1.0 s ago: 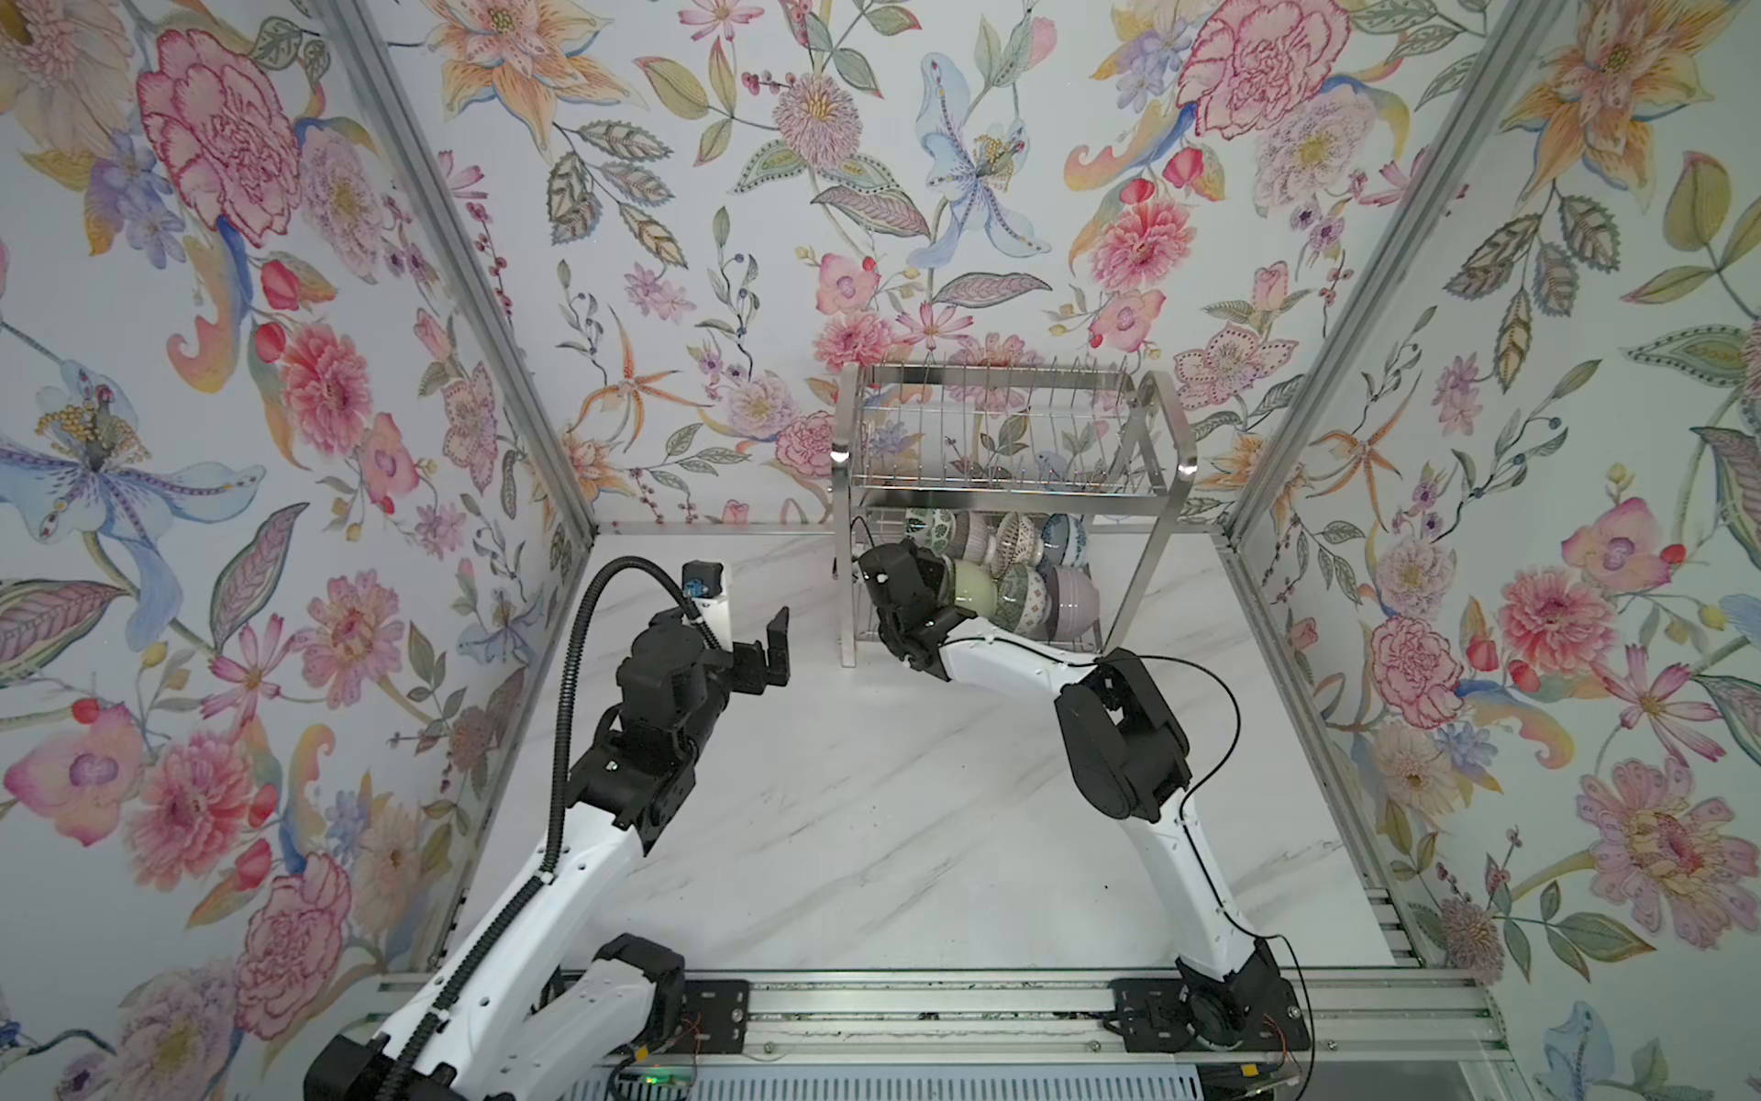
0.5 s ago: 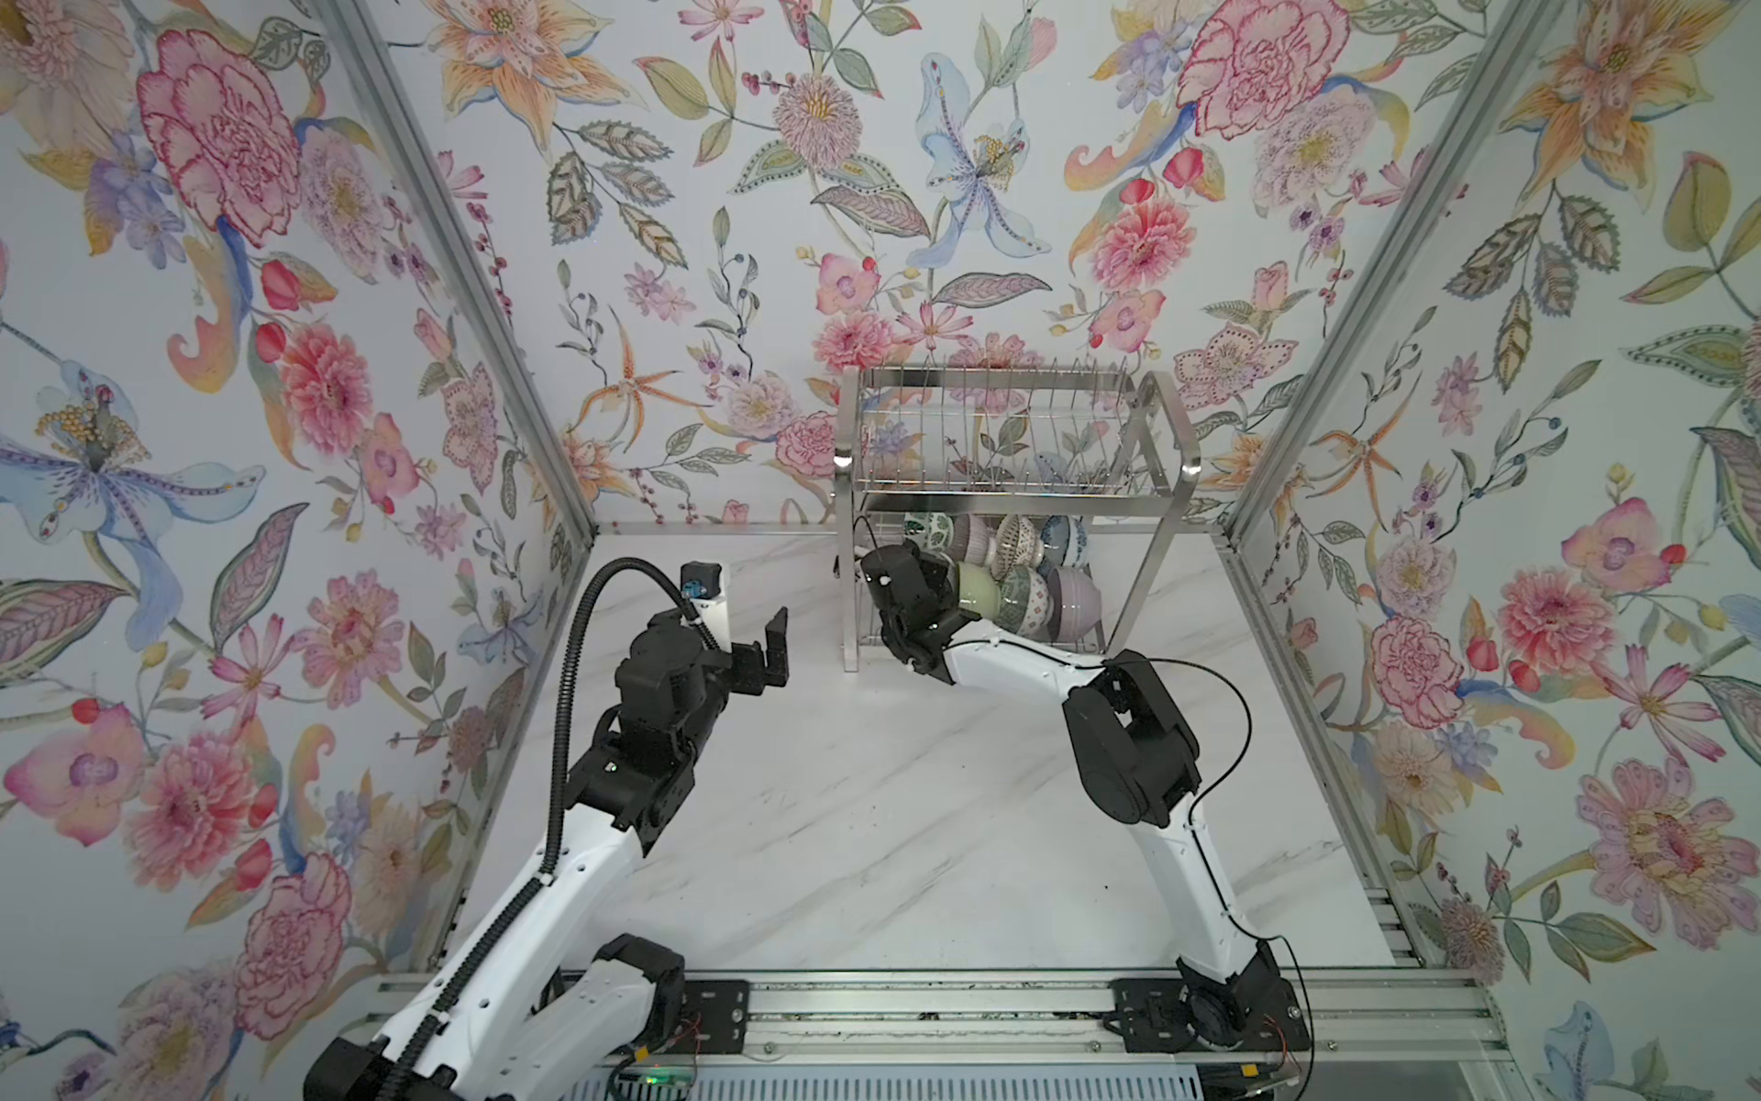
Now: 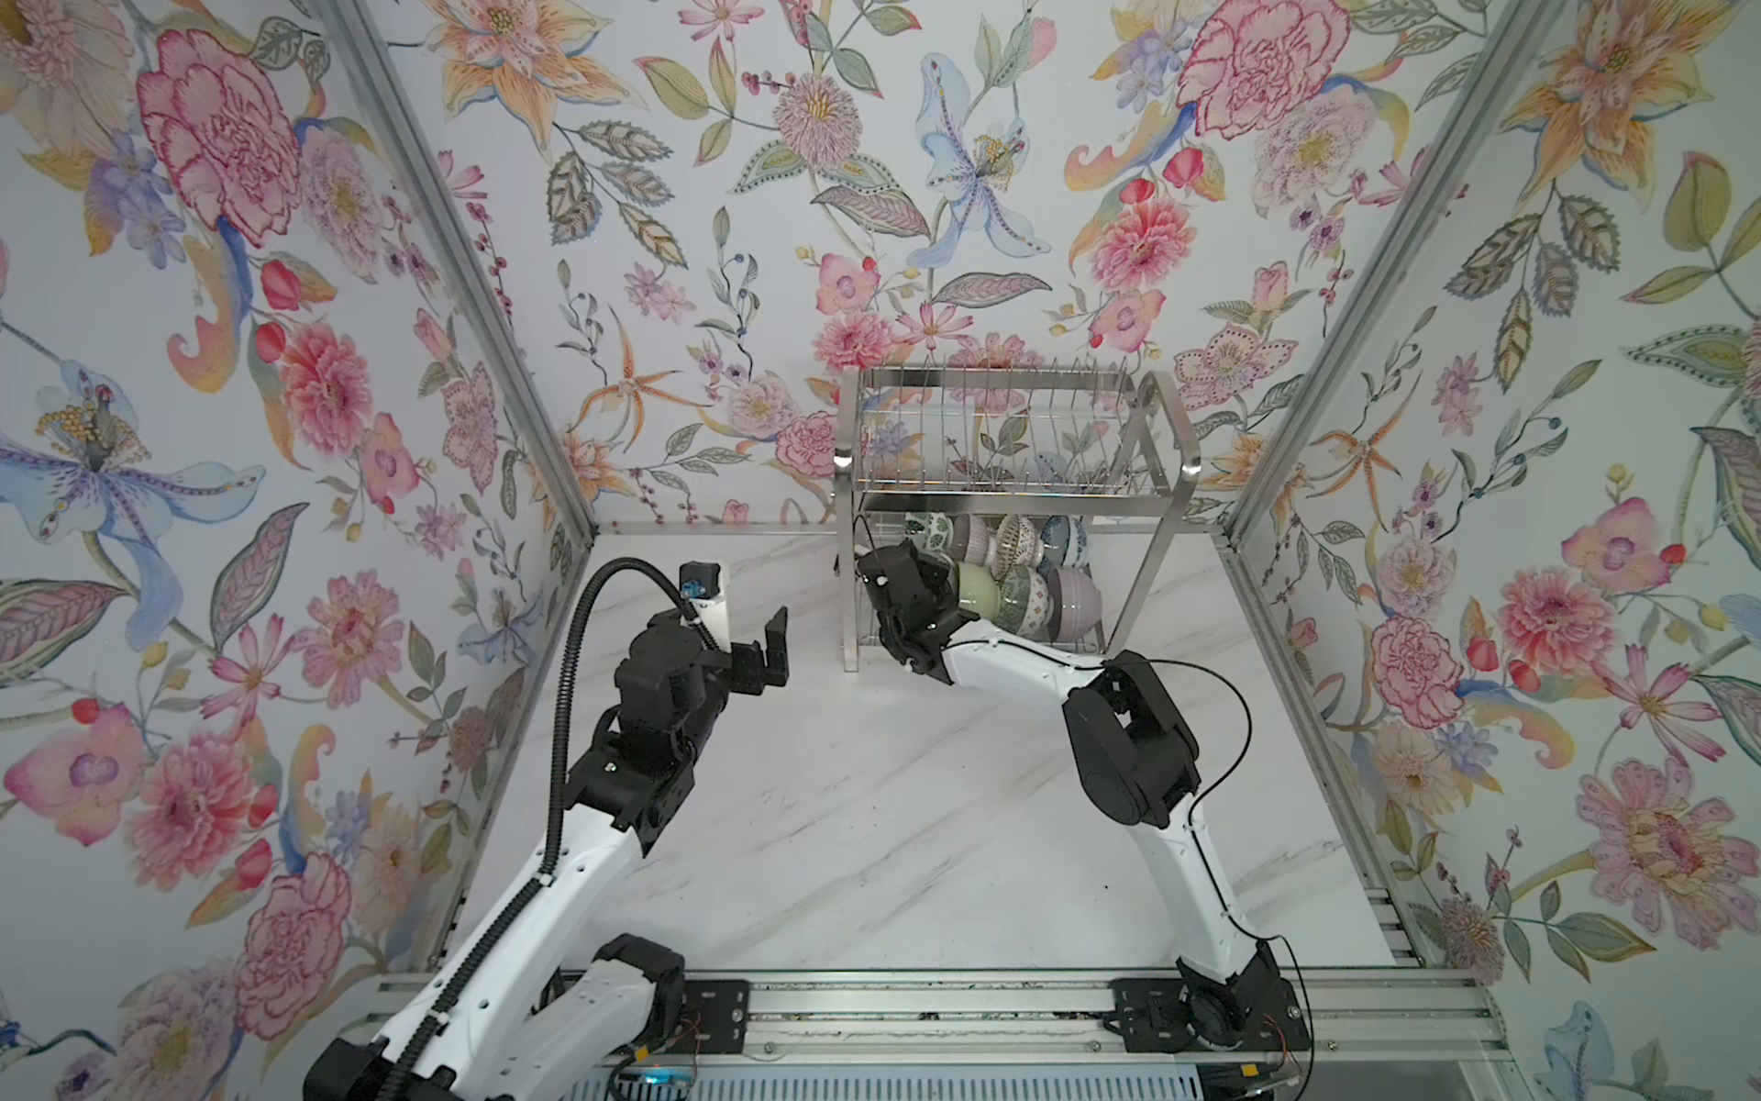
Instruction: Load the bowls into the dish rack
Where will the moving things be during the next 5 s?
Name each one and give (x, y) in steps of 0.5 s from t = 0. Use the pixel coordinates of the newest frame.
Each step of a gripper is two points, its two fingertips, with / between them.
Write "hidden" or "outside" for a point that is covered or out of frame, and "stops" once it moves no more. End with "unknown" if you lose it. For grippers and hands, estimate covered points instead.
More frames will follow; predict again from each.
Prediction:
robot's left gripper: (704, 603)/(784, 612) (706, 603)/(786, 612) (711, 601)/(790, 611) (712, 604)/(791, 613) (712, 600)/(791, 609) (716, 603)/(794, 612) (723, 609)/(798, 618) (723, 607)/(799, 617) (701, 607)/(780, 612) (649, 660)/(725, 653) (625, 674)/(699, 666)
robot's right gripper: (925, 559)/(926, 558) (925, 570)/(929, 562) (922, 586)/(931, 565) (918, 608)/(939, 565) (909, 618)/(942, 568) (907, 623)/(950, 578) (903, 609)/(956, 571) (914, 602)/(974, 566) (1017, 622)/(1096, 594) (1146, 707)/(1224, 715) (1133, 684)/(1205, 690)

